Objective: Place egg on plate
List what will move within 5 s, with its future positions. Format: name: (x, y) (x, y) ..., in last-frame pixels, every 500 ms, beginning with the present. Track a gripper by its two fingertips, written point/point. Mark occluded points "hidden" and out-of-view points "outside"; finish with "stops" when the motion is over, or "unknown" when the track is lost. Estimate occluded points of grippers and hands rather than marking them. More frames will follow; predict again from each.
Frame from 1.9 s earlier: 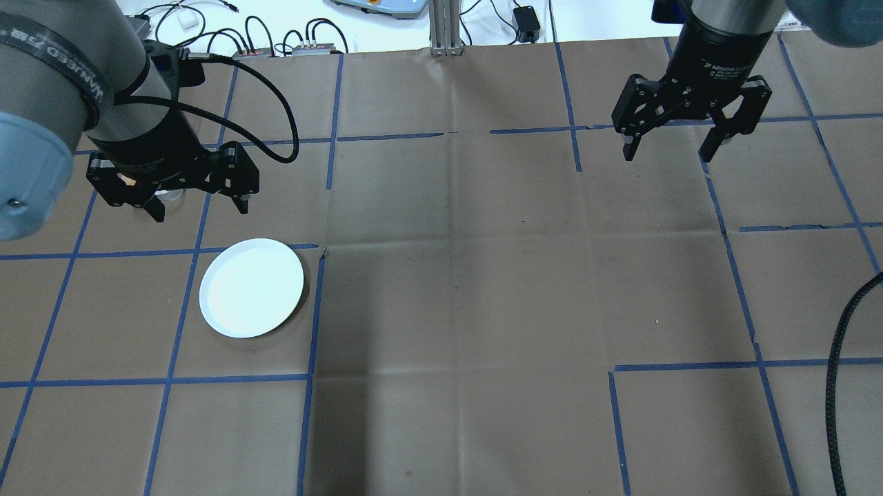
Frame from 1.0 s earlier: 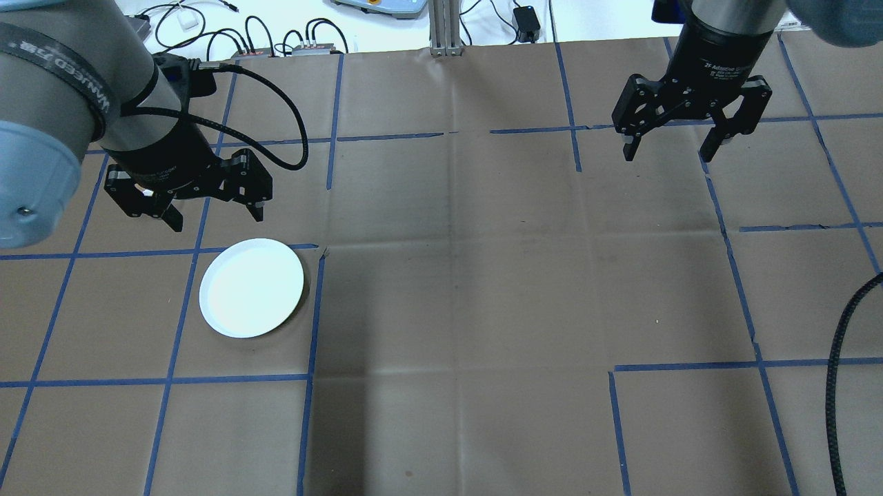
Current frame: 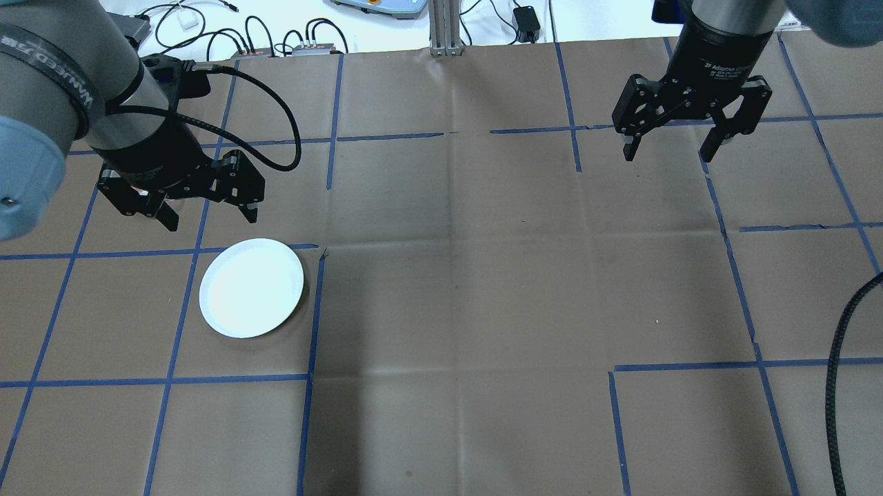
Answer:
robot's left gripper: (178, 225)/(251, 218) (115, 202)/(183, 200) (79, 177)/(137, 180) (93, 149)/(141, 152) (109, 162)/(148, 165) (110, 172)/(145, 175) (116, 180)/(150, 182) (125, 184)/(147, 185) (130, 184)/(142, 185) (129, 181)/(135, 181) (124, 180)/(127, 180)

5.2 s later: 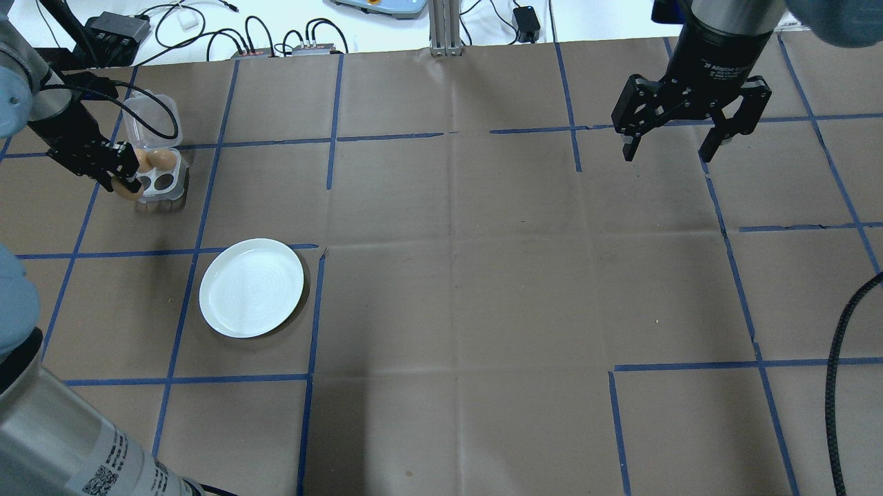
brown egg: (126, 187) (194, 243) (244, 271) (273, 257) (288, 270) stops
robot's left gripper: (126, 190)/(129, 191) (192, 245)/(196, 245) (212, 276)/(255, 274) (205, 261)/(247, 263) (151, 193)/(184, 212) (131, 149)/(145, 182) (127, 132)/(130, 167) (131, 134)/(134, 167) (136, 140)/(139, 171) (141, 152)/(143, 174) (143, 165)/(143, 165)

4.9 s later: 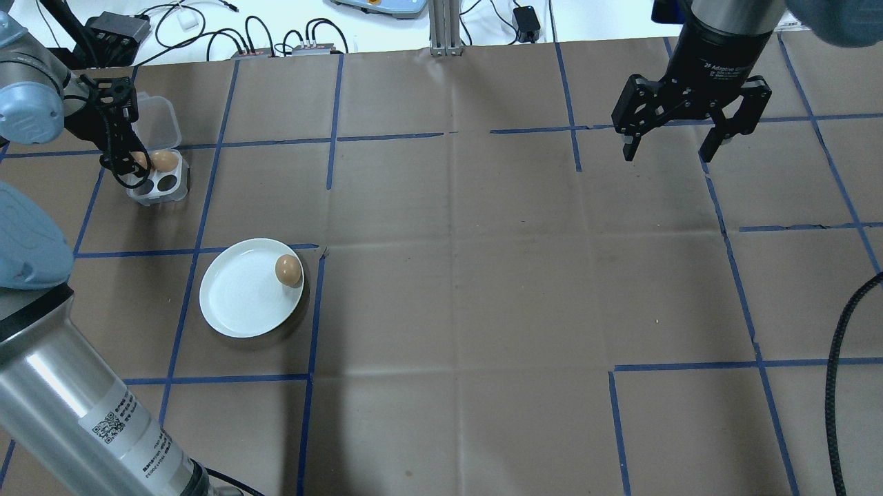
brown egg: (141, 160) (137, 157) (135, 145) (176, 189) (227, 242) (239, 258) (243, 258) (246, 253) stops
robot's left gripper: (143, 164)/(143, 166) (139, 160)/(139, 160) (134, 148)/(134, 148) (173, 189)/(173, 189) (214, 234)/(233, 263) (221, 246)/(241, 274) (191, 195)/(216, 222) (157, 144)/(177, 173) (143, 132)/(164, 159) (152, 142)/(169, 166) (156, 149)/(172, 171)

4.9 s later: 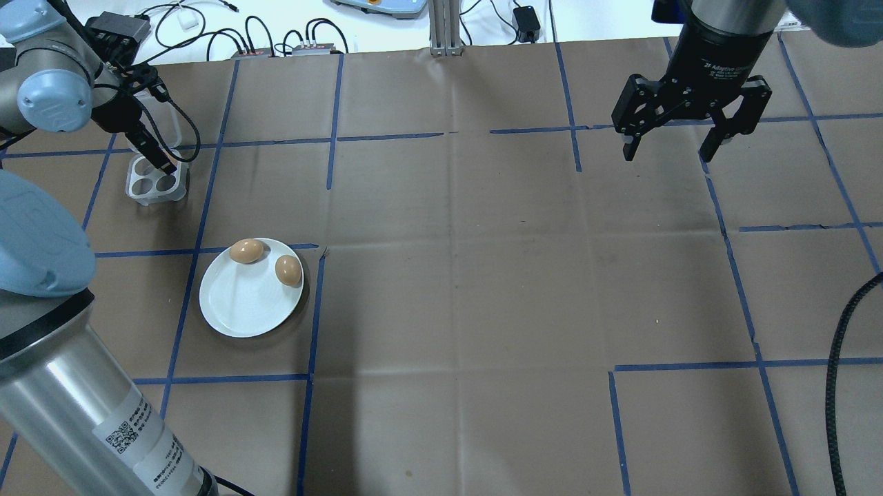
brown egg: (164, 161) (165, 162) (164, 161) (155, 155) (156, 179) (184, 240) (220, 278) (230, 287) (225, 273) stops
robot's left gripper: (155, 149)/(172, 171) (162, 159)/(173, 172) (167, 165)/(167, 165) (157, 155)/(157, 155) (154, 178)/(154, 178) (191, 255)/(191, 255) (211, 268)/(231, 282) (207, 260)/(233, 279) (186, 227)/(223, 243) (197, 198)/(254, 207) (200, 194)/(270, 192)

